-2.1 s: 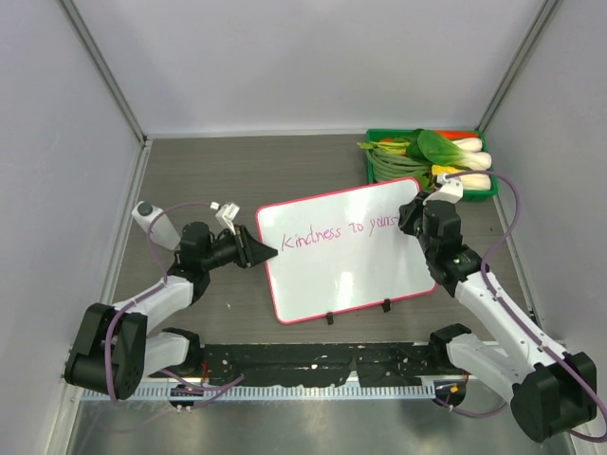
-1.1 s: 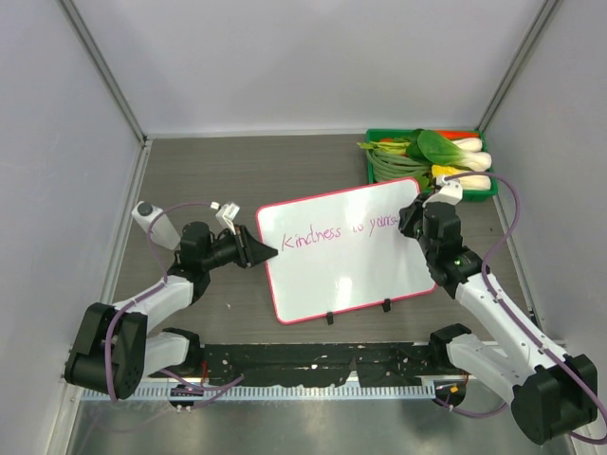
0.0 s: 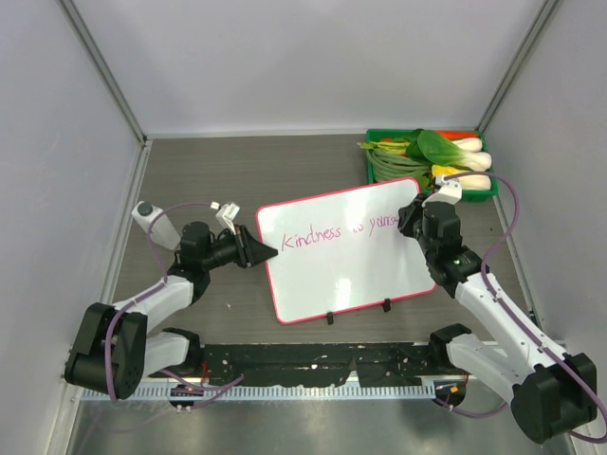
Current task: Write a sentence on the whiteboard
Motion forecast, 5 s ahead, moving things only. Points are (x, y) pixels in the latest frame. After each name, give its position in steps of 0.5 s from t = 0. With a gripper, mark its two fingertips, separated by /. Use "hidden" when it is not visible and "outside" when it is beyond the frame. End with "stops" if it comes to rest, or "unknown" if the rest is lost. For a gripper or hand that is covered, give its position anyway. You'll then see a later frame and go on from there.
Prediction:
magenta marker pen: (414, 207) (417, 208) (418, 201) (417, 194) (418, 197) (419, 201) (420, 202) (422, 191) (420, 190) (420, 198) (419, 208)
robot's right gripper: (403, 210)/(406, 211) (406, 214)/(409, 215) (408, 203)/(411, 204) (408, 198)/(412, 199) (409, 205)/(413, 206) (408, 212)/(412, 213) (412, 207)/(415, 208) (415, 196)/(419, 197) (414, 196)/(418, 197) (412, 205)/(416, 206) (409, 216)/(413, 217)

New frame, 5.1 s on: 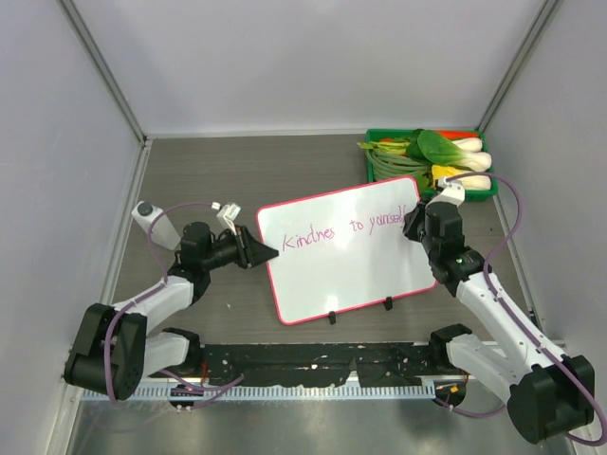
magenta marker pen: (419, 211) (420, 207) (422, 202) (424, 201) (415, 202) (366, 220) (322, 241) (310, 244) (310, 241) (308, 242) (304, 243)
robot's right gripper: (407, 217)/(411, 218) (410, 209)/(414, 210) (412, 207)/(416, 208) (416, 206)/(420, 208) (406, 202)/(410, 202) (341, 225)/(345, 224) (302, 248)/(305, 246) (295, 249)/(298, 247) (297, 244)/(301, 242) (295, 246)/(299, 244) (292, 247)/(295, 245)

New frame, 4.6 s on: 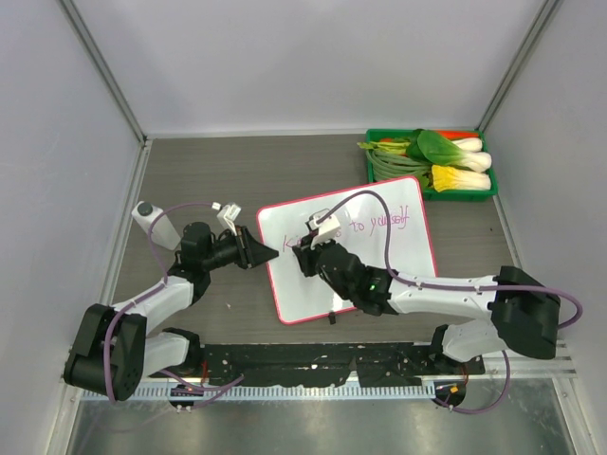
magenta marker pen: (306, 243) (304, 244) (303, 248) (302, 258) (301, 251) (299, 249) (301, 247) (303, 245) (311, 240) (308, 242) (309, 245)
robot's right gripper: (295, 247)/(298, 245) (291, 248)/(295, 246) (290, 255)/(293, 253) (290, 269)/(294, 267) (286, 261)/(290, 259) (285, 259)/(289, 257) (289, 255)/(292, 253) (293, 252)/(296, 250) (298, 246)/(302, 245) (298, 249)/(301, 248) (298, 252)/(302, 251)

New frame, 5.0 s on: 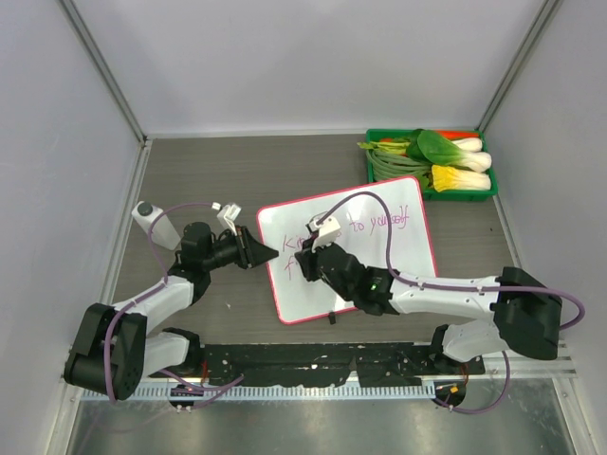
magenta marker pen: (309, 246) (313, 247) (318, 239) (316, 238) (315, 239) (317, 236) (319, 240) (320, 242) stops

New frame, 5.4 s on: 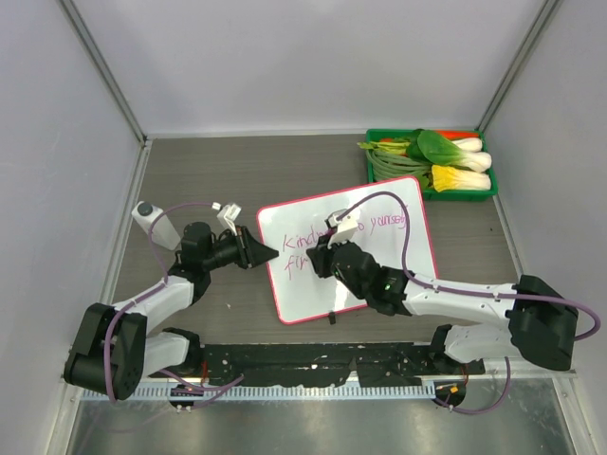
magenta marker pen: (325, 242) (329, 238) (328, 239) (328, 242) (330, 244) (326, 242) (330, 236) (335, 235) (337, 234) stops
robot's right gripper: (310, 249)/(313, 248) (312, 246)/(315, 245) (313, 247)/(317, 246) (313, 250)/(316, 249) (315, 253)/(319, 252) (310, 252)/(314, 250) (314, 242)/(318, 241) (320, 244)/(323, 243) (318, 247)/(322, 246) (320, 246)/(323, 245) (325, 244)/(328, 243)

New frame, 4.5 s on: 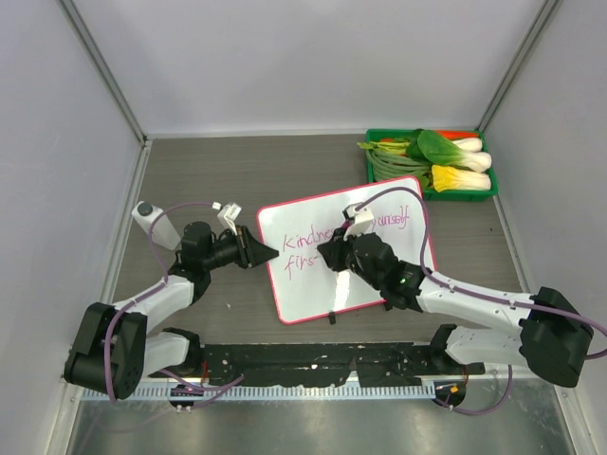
magenta marker pen: (338, 235) (341, 234) (340, 230) (340, 234) (343, 240) (347, 240) (351, 236) (350, 237) (350, 239) (373, 236) (392, 239)
robot's right gripper: (320, 246)/(324, 245) (325, 244)/(328, 243) (321, 240)/(324, 239) (322, 243)/(326, 242) (325, 250)/(328, 249) (328, 250)/(332, 249) (330, 246)/(334, 245) (331, 248)/(334, 247) (331, 248)/(334, 247) (354, 237)/(357, 237) (370, 242)/(374, 242)

